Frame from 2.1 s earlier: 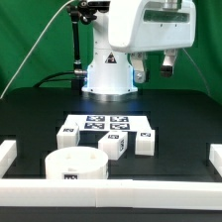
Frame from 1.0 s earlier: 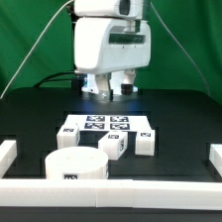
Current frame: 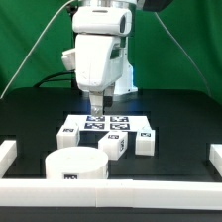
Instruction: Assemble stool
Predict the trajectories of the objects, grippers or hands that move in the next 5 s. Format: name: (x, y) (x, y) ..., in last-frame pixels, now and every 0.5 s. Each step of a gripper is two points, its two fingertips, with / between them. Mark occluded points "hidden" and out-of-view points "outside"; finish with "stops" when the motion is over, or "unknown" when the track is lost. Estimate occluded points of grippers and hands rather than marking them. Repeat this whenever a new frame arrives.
round white stool seat: (77, 167) (77, 167) (77, 167) (77, 167) (77, 167) (77, 167) (78, 165) (85, 166) (123, 169) (166, 171) (190, 173)
gripper: (98, 115)/(105, 107) (87, 133)/(90, 122) (86, 142)/(88, 129) (74, 157)/(78, 142) (75, 163)/(79, 147) (75, 167)/(79, 150) (76, 162)/(78, 154) (77, 162)/(79, 154) (119, 166)/(118, 158) (163, 168)/(162, 159) (189, 169)/(189, 160)

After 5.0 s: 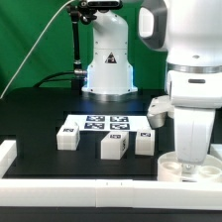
round white stool seat: (190, 173) (195, 174) stops
gripper: (189, 169)/(189, 160) (194, 168)/(195, 159) (190, 157)/(193, 141) (157, 136)/(165, 123) (132, 140)/(143, 128) (108, 136)/(138, 128) (109, 135)/(144, 130) (126, 131)/(164, 131) (125, 131)/(162, 132) (132, 131)/(169, 130) (134, 129)/(170, 128)

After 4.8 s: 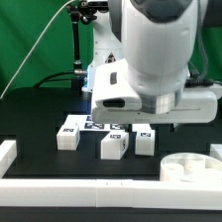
white stool leg: (145, 141) (145, 141) (145, 141) (145, 141) hidden hidden (155, 125) (156, 122) (159, 119) (162, 114) (164, 110)
gripper: (132, 130)/(168, 129) (134, 129)/(169, 128) (135, 143)/(170, 141) (133, 147)/(168, 146) (132, 148)/(165, 147) (141, 147)/(158, 147) (144, 138)/(162, 136) (147, 130)/(166, 127) (150, 120)/(170, 117) (151, 120)/(172, 118) (154, 110)/(176, 108)

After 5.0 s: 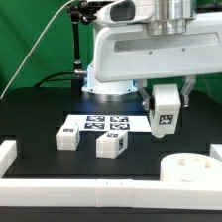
white stool leg: (164, 110) (176, 118) (188, 126) (199, 132) (207, 136) (215, 139) (216, 144) (216, 146) (216, 147) (216, 148) (217, 149)
gripper: (154, 110)/(176, 108) (167, 112)/(191, 110) (180, 118)/(204, 116) (186, 123)/(210, 121) (205, 126)/outside (208, 129)/outside (210, 136)/outside (209, 139)/outside (212, 139)/outside (208, 139)/outside (202, 139)/outside

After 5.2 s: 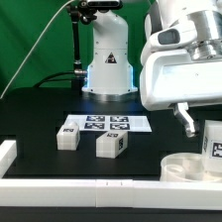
gripper: (200, 134)/outside (196, 121)/outside (194, 123)/outside (193, 123)/outside (202, 121)/outside (201, 121)/outside (194, 126)/outside (196, 135)/outside (209, 137)/outside (211, 137)/outside (207, 136)/outside

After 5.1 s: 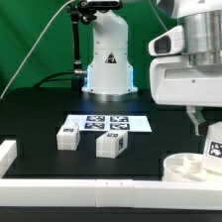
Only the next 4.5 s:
gripper: (208, 136)/outside (211, 135)/outside (216, 135)/outside (220, 134)/outside (220, 120)/outside (211, 125)/outside (210, 126)/outside (209, 132)/outside (211, 137)/outside (215, 143)/outside

